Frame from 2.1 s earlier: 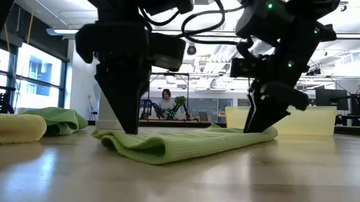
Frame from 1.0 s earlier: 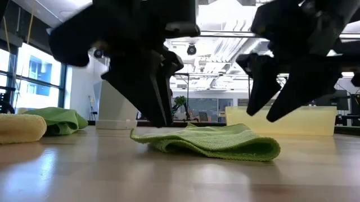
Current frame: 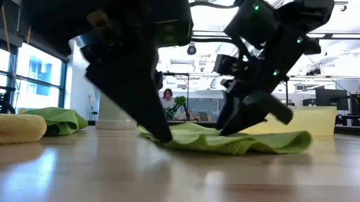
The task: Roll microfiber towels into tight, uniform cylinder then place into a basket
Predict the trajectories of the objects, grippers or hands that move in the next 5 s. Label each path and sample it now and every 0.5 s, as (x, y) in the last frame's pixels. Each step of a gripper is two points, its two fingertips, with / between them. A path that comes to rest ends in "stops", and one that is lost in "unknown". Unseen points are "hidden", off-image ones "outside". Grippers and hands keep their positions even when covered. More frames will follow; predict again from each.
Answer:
light green microfiber towel: (222, 140) (224, 140) (224, 140) (224, 140) (221, 139) (209, 134) (195, 125) (189, 120) (188, 118) stops
robot's left gripper: (177, 124)/(178, 122) (197, 104)/(198, 101) (195, 106)/(196, 103) (193, 107)/(193, 105) (194, 106)/(194, 104) (197, 104)/(198, 101) (225, 80)/(227, 79) (222, 84)/(222, 88) (190, 105)/(187, 110) (176, 73)/(176, 79) (205, 79)/(207, 82)
robot's right gripper: (222, 133)/(217, 126) (292, 113)/(272, 107) (318, 122)/(289, 113) (319, 156)/(289, 144) (298, 151)/(296, 150) (266, 118)/(266, 118) (223, 95)/(223, 95) (208, 86)/(208, 86) (202, 83)/(202, 83) stops

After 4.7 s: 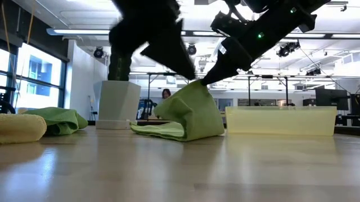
light green microfiber towel: (187, 117) (187, 117) (187, 117) (191, 122) (193, 125) (193, 127) (193, 127) stops
robot's left gripper: (199, 63)/(200, 67) (195, 99)/(196, 102) (155, 102)/(153, 107) (172, 77)/(172, 81) (180, 76)/(182, 80) (207, 89)/(211, 91) (192, 81)/(197, 80) (193, 62)/(197, 57) (199, 85)/(206, 85) (202, 115)/(207, 114) (198, 118)/(203, 117)
robot's right gripper: (203, 82)/(203, 82) (203, 82)/(203, 82) (203, 82)/(203, 82) (216, 100)/(216, 100) (220, 105)/(220, 105) (229, 110)/(229, 110) (226, 109)/(226, 109) (218, 103)/(218, 103) (214, 99)/(214, 99) stops

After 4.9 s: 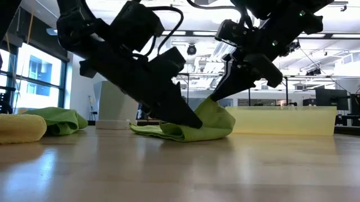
light green microfiber towel: (191, 125) (193, 123) (194, 122) (200, 124) (208, 126) (209, 132) (208, 134) (201, 134) stops
robot's left gripper: (200, 118)/(204, 116) (197, 118)/(202, 117) (201, 117)/(206, 112) (214, 104)/(216, 101) (207, 105)/(210, 96) (203, 104)/(206, 84) (213, 87)/(213, 67) (235, 61)/(235, 47) (233, 73)/(236, 64) (238, 82)/(243, 73) (234, 122)/(239, 123)
robot's right gripper: (213, 98)/(213, 98) (219, 86)/(219, 86) (227, 90)/(227, 90) (238, 98)/(238, 98) (263, 105)/(263, 105) (267, 128)/(267, 128) (258, 123)/(258, 123) (244, 119)/(244, 119) (245, 120)/(245, 120) (245, 126)/(245, 126) (246, 127)/(246, 127)

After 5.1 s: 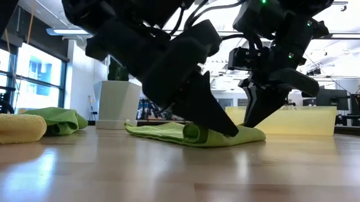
light green microfiber towel: (199, 135) (199, 135) (198, 135) (197, 135) (195, 136) (193, 136) (191, 137) (191, 136) stops
robot's left gripper: (236, 120)/(241, 120) (225, 124)/(229, 127) (232, 110)/(238, 111) (211, 131)/(217, 131) (199, 137)/(202, 138) (196, 139)/(198, 142) (197, 140)/(199, 142) (198, 107)/(200, 106) (189, 92)/(190, 90) (188, 95)/(190, 95) (180, 121)/(183, 129)
robot's right gripper: (246, 127)/(246, 127) (247, 128)/(247, 128) (248, 128)/(248, 128) (249, 128)/(248, 128) (266, 108)/(254, 107) (263, 119)/(247, 114) (254, 139)/(238, 132) (253, 145)/(247, 142) (251, 143)/(251, 143) (242, 138)/(242, 138) (242, 137)/(241, 137)

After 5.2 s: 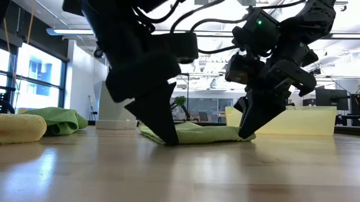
light green microfiber towel: (192, 134) (192, 132) (179, 125) (179, 127) (174, 126) (170, 127) (171, 127) (189, 130) (192, 131) (184, 129) (171, 129)
robot's left gripper: (173, 128)/(178, 133) (173, 125)/(173, 125) (143, 119)/(144, 119) (137, 118)/(138, 118) (133, 115)/(133, 115) (125, 120)/(126, 120) (148, 114)/(148, 114) (206, 111)/(206, 111) (169, 128)/(170, 128) (151, 116)/(152, 115) (142, 115)/(142, 114)
robot's right gripper: (241, 137)/(241, 137) (242, 136)/(242, 136) (224, 116)/(224, 116) (225, 132)/(225, 132) (221, 126)/(221, 126) (214, 123)/(214, 123) (220, 131)/(220, 131) (242, 132)/(242, 132) (242, 122)/(242, 122) (238, 132)/(238, 132) (229, 130)/(228, 130)

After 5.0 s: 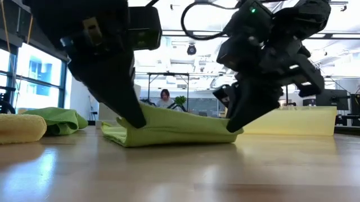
light green microfiber towel: (171, 129) (165, 134) (163, 135) (161, 135) (166, 135) (177, 135) (160, 129) (160, 129) (161, 131) (164, 128) (165, 129)
robot's left gripper: (142, 115)/(142, 114) (119, 129)/(119, 129) (118, 130)/(117, 130) (120, 129)/(119, 129) (126, 122)/(124, 122) (100, 125)/(95, 124) (133, 82)/(128, 83) (136, 106)/(134, 107) (131, 113)/(130, 114) (126, 131)/(125, 133) (126, 133)/(125, 135)
robot's right gripper: (229, 130)/(228, 130) (240, 127)/(216, 118) (235, 142)/(213, 129) (216, 156)/(202, 146) (213, 154)/(212, 154) (219, 119)/(219, 120) (197, 135)/(197, 135) (197, 137)/(197, 137) (198, 130)/(197, 133) (199, 108)/(197, 112) (244, 81)/(218, 84)

